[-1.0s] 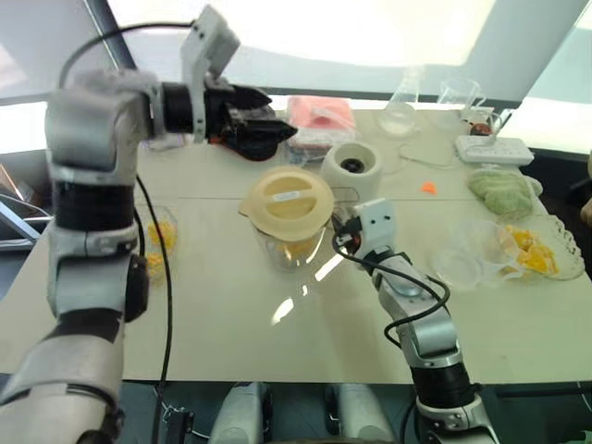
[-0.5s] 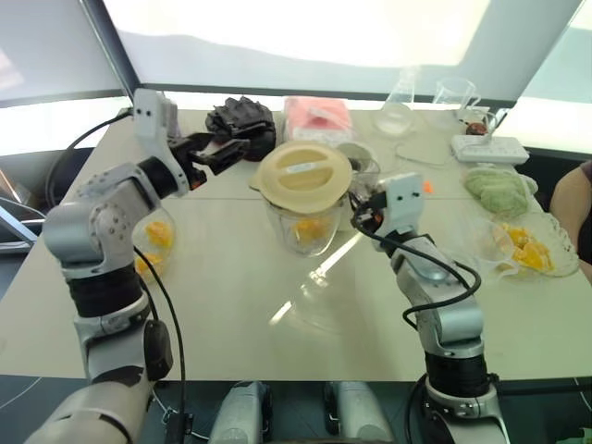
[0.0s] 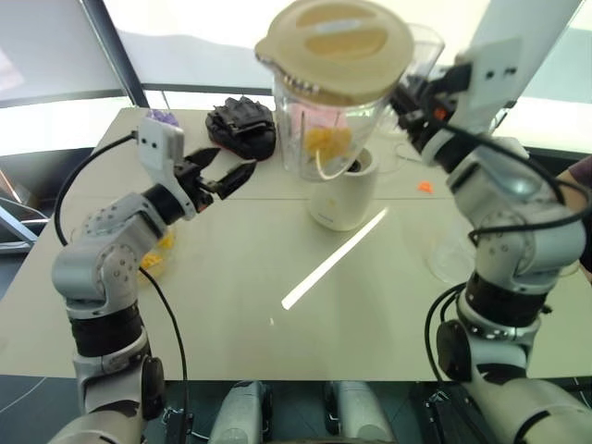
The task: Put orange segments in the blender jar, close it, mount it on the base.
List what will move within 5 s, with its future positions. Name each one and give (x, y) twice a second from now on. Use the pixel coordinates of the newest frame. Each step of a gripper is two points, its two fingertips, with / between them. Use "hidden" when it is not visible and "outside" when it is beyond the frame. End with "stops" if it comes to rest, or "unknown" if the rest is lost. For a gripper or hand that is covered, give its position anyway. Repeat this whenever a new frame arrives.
clear blender jar with beige lid: (336, 85) (379, 82) (374, 88) (367, 102) (366, 105) (363, 109) (359, 109) (358, 110) (362, 110) (371, 99) (377, 99)
left gripper: (220, 149)/(256, 162) (255, 176)/(290, 197) (259, 185)/(294, 206) (257, 184)/(292, 206) (259, 186)/(294, 208) (260, 181)/(294, 203) (258, 177)/(293, 198) stops
right gripper: (392, 84)/(406, 77) (426, 80)/(434, 76) (419, 83)/(427, 80) (411, 102)/(419, 97) (408, 106)/(416, 101) (403, 109)/(412, 104) (402, 112)/(409, 105) (402, 113)/(410, 107) (402, 110)/(411, 105) (381, 167)/(399, 142) (402, 162)/(429, 140)

